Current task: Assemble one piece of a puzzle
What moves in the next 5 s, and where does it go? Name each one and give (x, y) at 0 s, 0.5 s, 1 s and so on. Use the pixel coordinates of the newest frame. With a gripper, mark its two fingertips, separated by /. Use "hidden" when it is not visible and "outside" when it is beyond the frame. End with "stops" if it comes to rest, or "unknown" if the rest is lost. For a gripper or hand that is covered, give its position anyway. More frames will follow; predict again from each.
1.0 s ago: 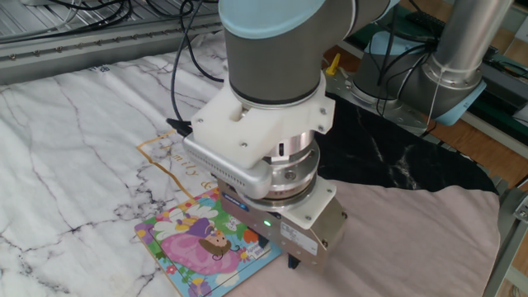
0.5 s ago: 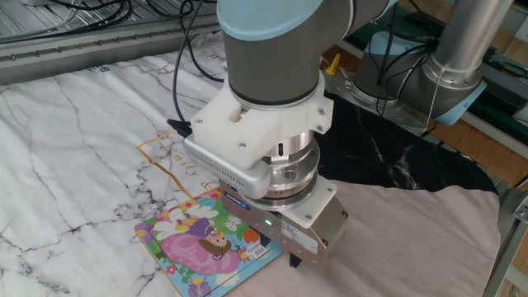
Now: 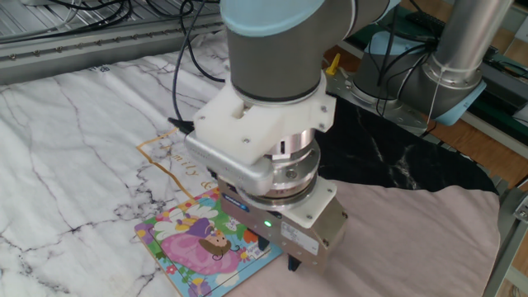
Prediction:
gripper: (295, 257)/(269, 240) (298, 254)/(271, 236) (286, 264)/(259, 244) (292, 263)/(266, 243) (294, 264)/(268, 244) (293, 263)/(268, 243) (292, 263)/(267, 244) (291, 265)/(265, 245) (292, 261)/(266, 242) (277, 250)/(251, 232) (200, 208)/(196, 205)

